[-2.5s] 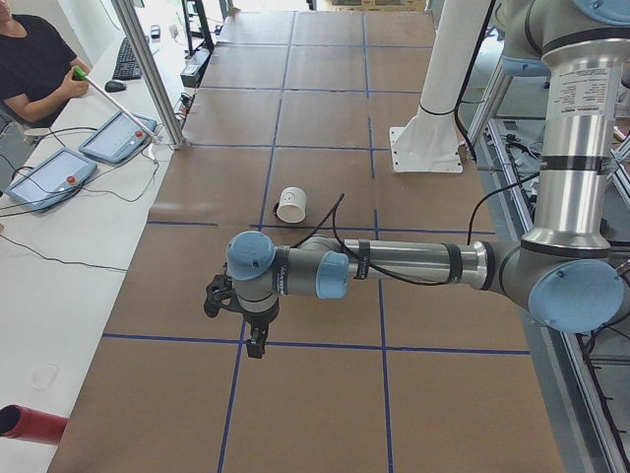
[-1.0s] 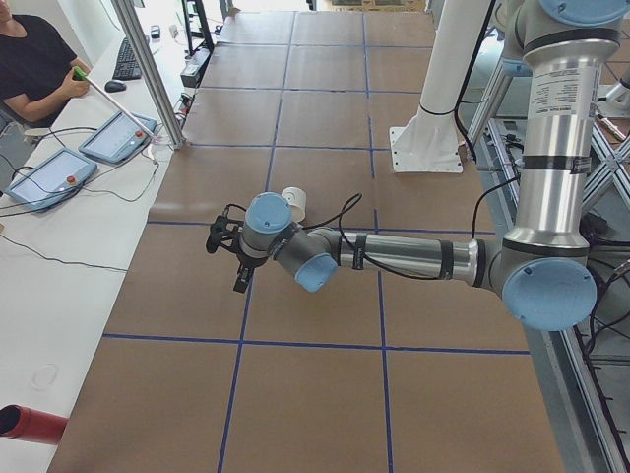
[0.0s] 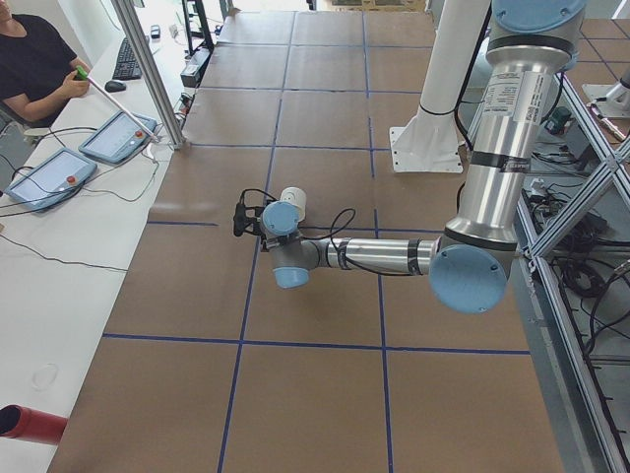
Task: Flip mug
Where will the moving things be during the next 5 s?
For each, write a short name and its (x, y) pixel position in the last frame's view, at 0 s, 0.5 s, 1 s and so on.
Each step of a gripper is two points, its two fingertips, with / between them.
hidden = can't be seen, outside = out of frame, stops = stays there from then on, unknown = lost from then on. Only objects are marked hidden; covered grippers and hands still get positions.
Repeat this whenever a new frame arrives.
white mug with black handle: (290, 205) (290, 205) (290, 205) (290, 205) (290, 205) (290, 197) (289, 185) (289, 173) (286, 154) (281, 132) (285, 123)
black robot gripper: (265, 250)/(267, 242) (276, 231)/(277, 222) (286, 213)/(287, 204) (289, 209)/(290, 201) (291, 205)/(291, 200) (291, 196)/(291, 192) (290, 184)/(290, 180) (289, 172)/(289, 168) (286, 152)/(286, 148) (283, 127)/(283, 124) (286, 116)/(286, 113)

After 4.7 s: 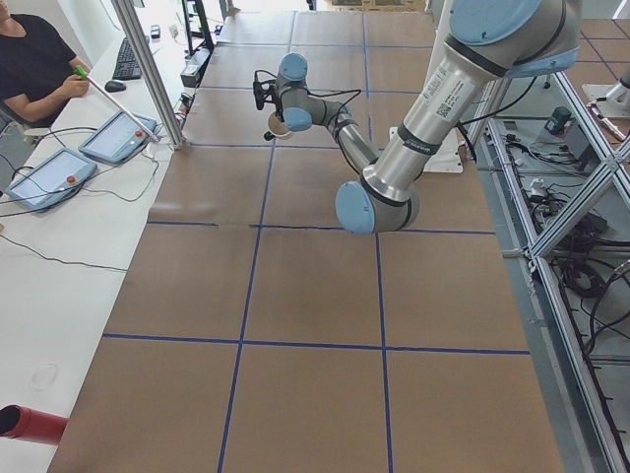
white mug with black handle: (280, 125) (287, 124) (291, 127) (291, 131) (292, 136) (295, 137) stops
black robot gripper: (282, 119)/(282, 116) (288, 116)/(288, 113) (292, 119)/(292, 116) (292, 124)/(292, 121) (294, 129)/(294, 126) (297, 130)/(297, 127) (299, 131)/(299, 128) (298, 130)/(298, 126) (297, 128)/(297, 123) (281, 122)/(282, 117) (266, 143)/(267, 137)

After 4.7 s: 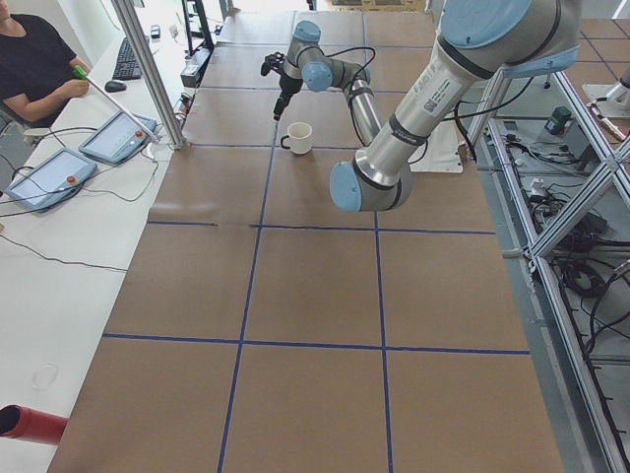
black robot gripper: (276, 120)/(278, 115) (261, 153)/(263, 148) (250, 206)/(251, 200) (239, 271)/(240, 265) (244, 324)/(246, 318) (253, 338)/(255, 332) (262, 352)/(264, 346) (270, 358)/(272, 352) (274, 355)/(276, 349) stops

